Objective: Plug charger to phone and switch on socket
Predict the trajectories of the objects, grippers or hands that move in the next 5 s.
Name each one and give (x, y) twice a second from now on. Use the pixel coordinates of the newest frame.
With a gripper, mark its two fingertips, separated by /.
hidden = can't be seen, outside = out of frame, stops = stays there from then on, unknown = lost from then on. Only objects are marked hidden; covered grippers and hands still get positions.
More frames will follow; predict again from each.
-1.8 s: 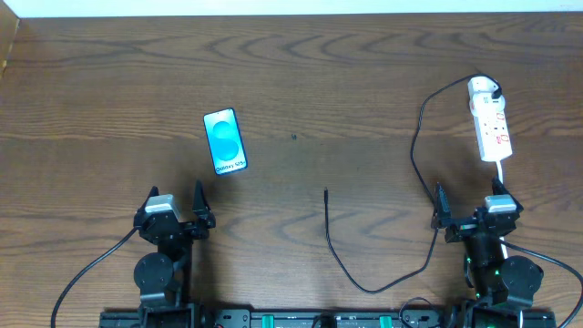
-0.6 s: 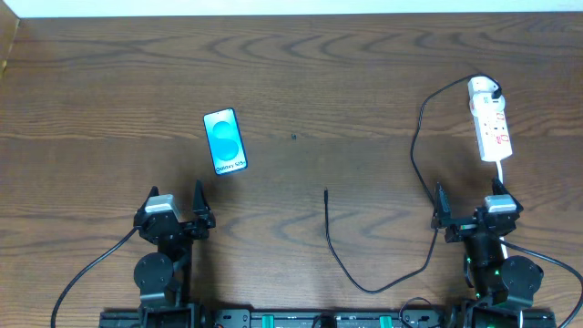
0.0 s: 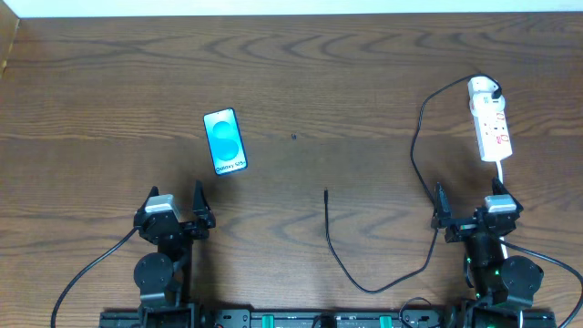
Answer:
robot's left gripper: (159, 190)/(198, 183) (159, 190)/(198, 183) (159, 190)/(198, 183) (159, 190)/(198, 184) (158, 187)/(196, 179) (152, 161)/(191, 152) (147, 135)/(187, 125) (153, 122)/(192, 113) (177, 121)/(214, 111) (183, 134)/(218, 123) (180, 136)/(222, 122)

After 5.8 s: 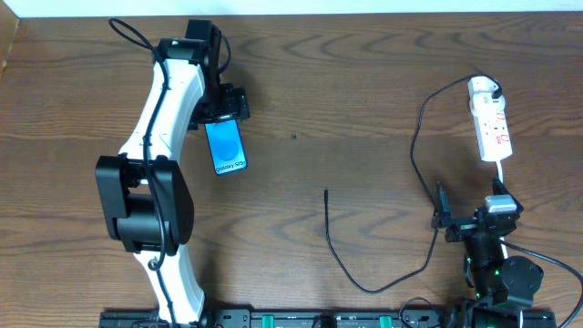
robot's left gripper: (198, 128)/(239, 118) (194, 133)/(234, 122) (197, 135)/(236, 124) (198, 138)/(237, 127) (203, 142)/(241, 130) (204, 142)/(241, 130) (208, 141)/(246, 131) (207, 140)/(245, 130) (209, 146)/(246, 136) stops

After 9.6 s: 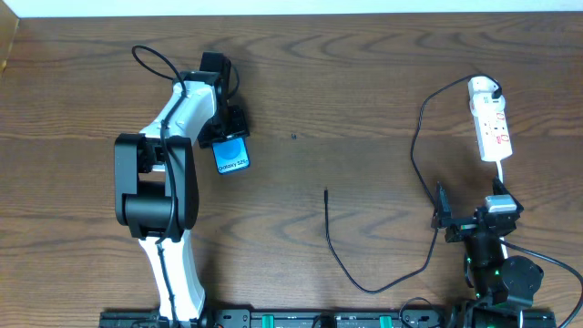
smartphone with blue screen: (228, 140) (228, 140) (228, 141) (232, 140) (253, 135) (292, 128) (301, 121) stops
robot's left gripper: (216, 145)/(240, 137) (216, 145)/(240, 137) (216, 147)/(241, 139) (216, 143)/(241, 135) (249, 140)/(271, 128) (289, 136)/(299, 109) (300, 130)/(305, 99) stops

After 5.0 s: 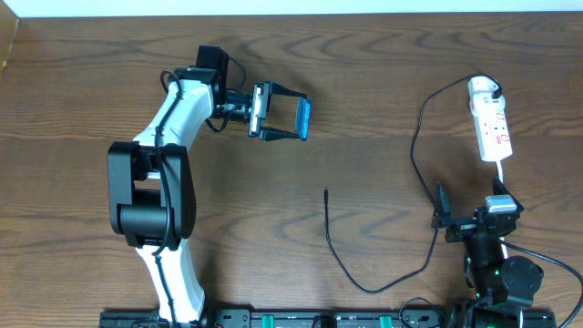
smartphone with blue screen: (302, 119) (302, 119) (302, 119) (302, 119) (298, 119) (291, 117) (289, 112) (296, 114) (306, 117) (316, 120) (332, 128)
robot's left gripper: (301, 130)/(305, 99) (301, 130)/(305, 99) (300, 130)/(305, 99) (299, 129)/(304, 98) (296, 130)/(302, 100) (286, 129)/(294, 100) (276, 117)/(285, 87) (290, 126)/(301, 97) (301, 128)/(311, 99) (314, 135)/(323, 105) (327, 142)/(336, 111)
robot's right gripper: (438, 185)/(490, 179) (438, 185)/(490, 179) (439, 184)/(491, 179) (444, 181)/(497, 177) (454, 155)/(510, 149) (437, 108)/(476, 106) (419, 87)/(443, 94) (352, 108)/(380, 112) (331, 115)/(364, 120) (324, 118)/(357, 121) (326, 119)/(356, 122)

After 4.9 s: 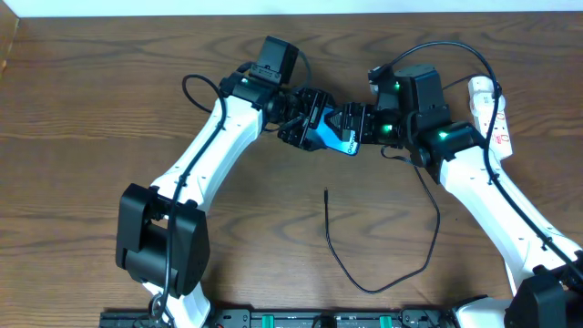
smartphone with blue screen: (332, 128) (332, 128) (334, 128) (334, 128) (339, 131) (349, 127) (367, 111) (373, 86) (362, 79) (347, 82) (343, 85)
robot's left gripper: (326, 141)/(336, 111) (328, 141)/(335, 111) (329, 142)/(336, 111) (330, 142)/(336, 111) (330, 142)/(336, 111) (329, 142)/(337, 106) (330, 116)/(345, 72) (329, 99)/(346, 57) (322, 95)/(333, 50) (324, 91)/(330, 53) (324, 77)/(325, 65)
robot's right gripper: (326, 118)/(356, 122) (329, 123)/(356, 126) (327, 127)/(347, 128) (330, 128)/(343, 128) (336, 127)/(339, 128) (345, 126)/(345, 126) (376, 108)/(376, 108) (382, 83)/(382, 83) (365, 76)/(365, 76) (349, 81)/(349, 81) (343, 84)/(343, 84)

